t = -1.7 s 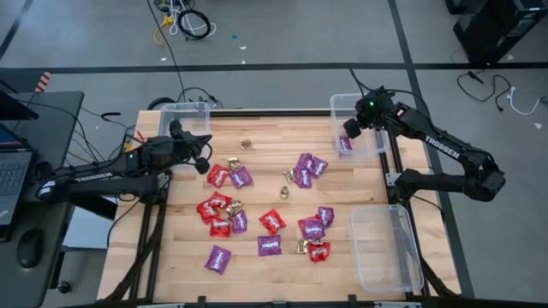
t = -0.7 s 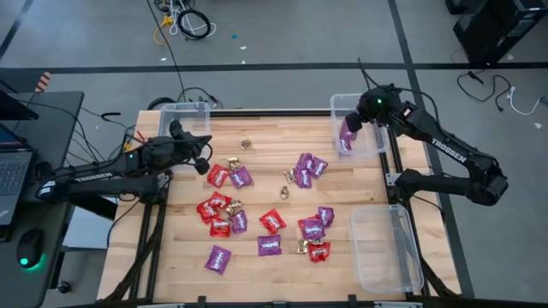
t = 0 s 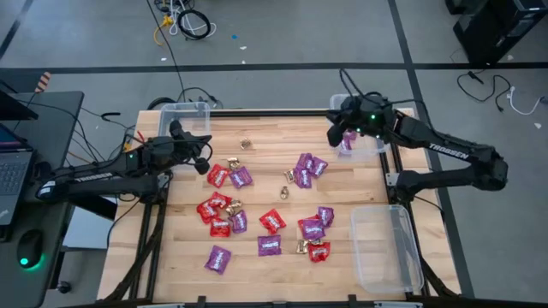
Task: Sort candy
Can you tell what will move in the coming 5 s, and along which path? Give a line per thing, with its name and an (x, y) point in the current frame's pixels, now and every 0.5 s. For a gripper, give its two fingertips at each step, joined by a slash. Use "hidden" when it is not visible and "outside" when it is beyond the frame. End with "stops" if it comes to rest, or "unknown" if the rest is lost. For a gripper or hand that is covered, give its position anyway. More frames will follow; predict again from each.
robot's right gripper: (322, 115)/(323, 114) (301, 128)/(301, 127) (270, 139)/(271, 137) (252, 152)/(252, 151) (240, 165)/(240, 163) (240, 173)/(240, 171) (243, 181)/(243, 177) (247, 184)/(247, 177) stops

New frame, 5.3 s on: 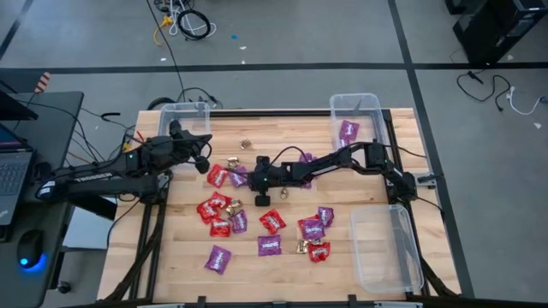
purple candy packet: (239, 176) (247, 175) (257, 173) (259, 174) (258, 173) (258, 171) (260, 165) (265, 155) (274, 141) (306, 117) (337, 111)
robot's right gripper: (250, 183)/(250, 182) (254, 178)/(254, 178) (261, 166)/(261, 166) (257, 180)/(257, 177) (259, 184)/(261, 175) (261, 176)/(262, 175) (260, 174)/(260, 174) (259, 169)/(259, 169) (276, 148)/(276, 148) (305, 123)/(305, 123) (341, 123)/(341, 123)

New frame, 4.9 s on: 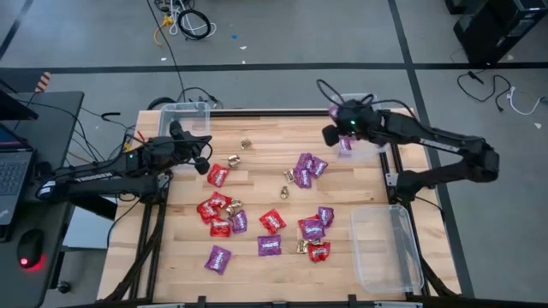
robot's right gripper: (336, 121)/(336, 121) (358, 136)/(358, 136) (359, 137)/(360, 137) (359, 137)/(360, 137) (362, 139)/(363, 139) (365, 140)/(365, 140) (364, 140)/(364, 140) (363, 141)/(364, 141) (355, 134)/(357, 134) (311, 149)/(312, 147) (300, 173)/(301, 170)

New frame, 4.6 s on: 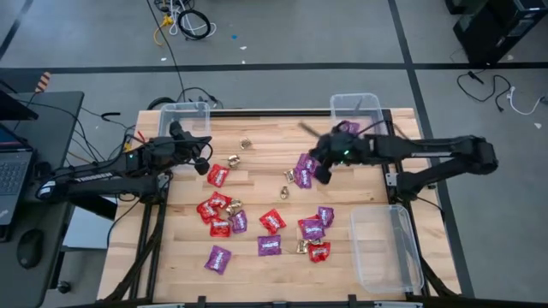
purple candy packet: (302, 177) (302, 177) (302, 177) (302, 176) (301, 174) (302, 169) (304, 158) (307, 139) (322, 123) (358, 109) (363, 110)
robot's right gripper: (307, 157)/(308, 155) (301, 176)/(301, 173) (302, 184)/(303, 178) (304, 186)/(305, 178) (304, 187)/(304, 183) (302, 187)/(302, 187) (296, 182)/(296, 182) (296, 164)/(296, 164) (332, 124)/(332, 124) (357, 117)/(357, 117) (364, 121)/(364, 121)

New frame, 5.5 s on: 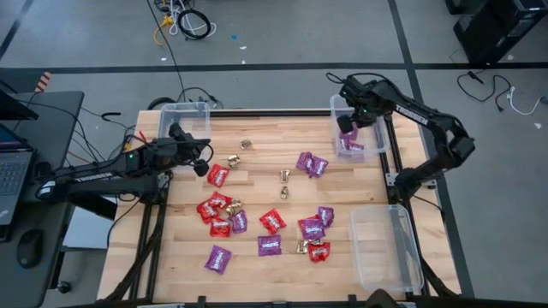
robot's right gripper: (360, 125)/(360, 125) (357, 128)/(357, 128) (357, 128)/(358, 128) (356, 128)/(358, 128) (357, 129)/(359, 128) (346, 113)/(348, 112) (313, 136)/(314, 135) (301, 158)/(302, 155) (301, 170)/(301, 166) (304, 169)/(305, 164) (300, 173)/(301, 168)

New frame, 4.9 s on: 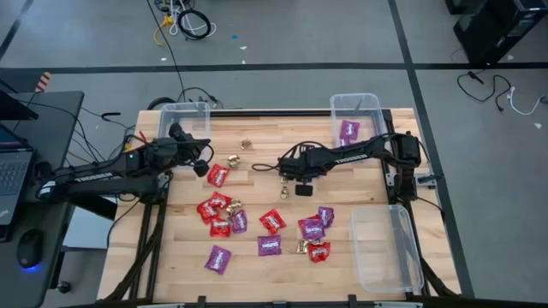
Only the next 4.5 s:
robot's right gripper: (301, 173)/(301, 168) (304, 172)/(305, 166) (303, 168)/(303, 167) (301, 166)/(301, 166) (298, 158)/(298, 158) (294, 167)/(295, 162) (295, 170)/(299, 160) (298, 168)/(301, 161) (300, 165)/(300, 164) (297, 155)/(297, 155)

